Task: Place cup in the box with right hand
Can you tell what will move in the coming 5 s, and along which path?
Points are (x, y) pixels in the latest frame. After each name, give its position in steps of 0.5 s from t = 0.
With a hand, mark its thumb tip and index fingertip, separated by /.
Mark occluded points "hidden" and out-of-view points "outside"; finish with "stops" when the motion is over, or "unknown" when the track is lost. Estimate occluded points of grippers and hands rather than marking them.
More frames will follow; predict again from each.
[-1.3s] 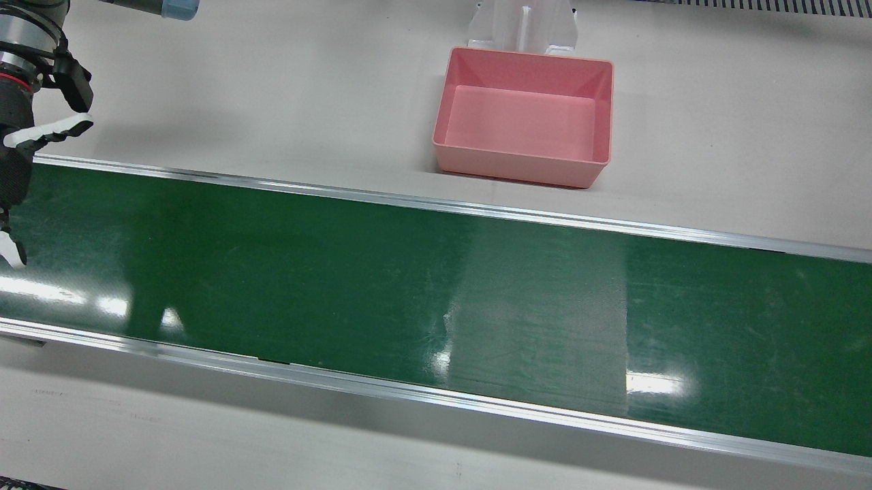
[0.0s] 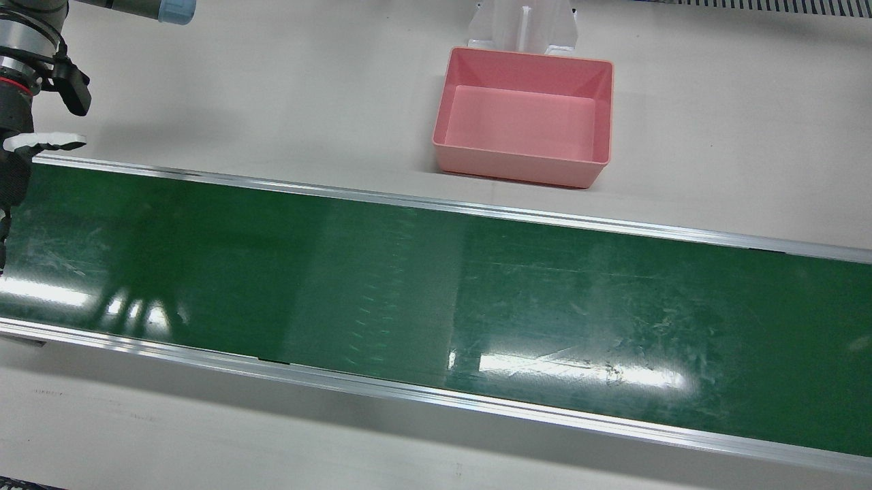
blue plastic cup: hidden hidden (830, 341) (741, 328) (641, 313) (529, 296) (425, 282) (322, 269) (231, 254) (174, 238) (116, 222)
white five-fingered robot hand: (84, 142)/(1, 271) (84, 136)/(6, 270) (86, 131)/(11, 270) (94, 135)/(11, 274) (107, 156)/(26, 285) (127, 190)/(57, 302) (154, 187)/(95, 303) (165, 180)/(109, 306) (169, 179)/(119, 303) (155, 190)/(114, 287) (140, 201)/(110, 271)

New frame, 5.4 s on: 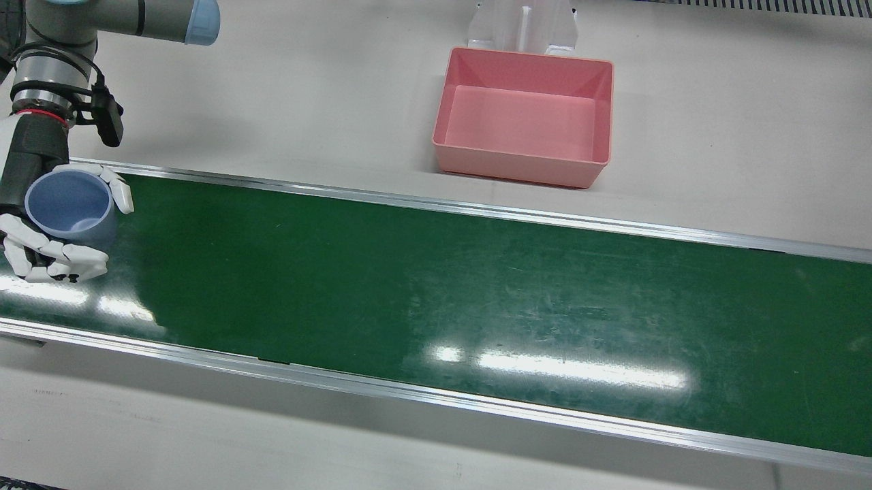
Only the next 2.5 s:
blue plastic cup: (72, 210) (234, 132) (395, 54) (474, 20) (487, 44) (476, 106)
white five-fingered robot hand: (129, 210)/(106, 259) (276, 127)/(275, 166) (422, 44)/(444, 73) (497, 8)/(528, 37) (510, 1)/(541, 35) (496, 1)/(527, 40)

